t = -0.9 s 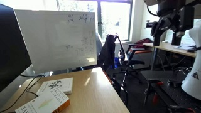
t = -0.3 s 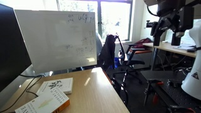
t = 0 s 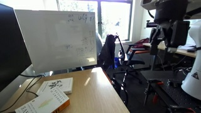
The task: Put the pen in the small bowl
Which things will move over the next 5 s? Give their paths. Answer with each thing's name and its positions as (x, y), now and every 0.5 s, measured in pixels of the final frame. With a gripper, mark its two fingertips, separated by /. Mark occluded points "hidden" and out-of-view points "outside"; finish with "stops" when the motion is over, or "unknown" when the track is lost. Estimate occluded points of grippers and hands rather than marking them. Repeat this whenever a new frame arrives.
long red-orange packet: hidden hidden hidden hidden hidden hidden (75, 112) (73, 108) (62, 104) (51, 106) (49, 110)
gripper: (152, 55)/(165, 60) (138, 94)/outside outside outside outside outside outside (68, 93)/(67, 93) (54, 87)/(53, 87) (47, 91)/(47, 91) (47, 90)/(41, 92)

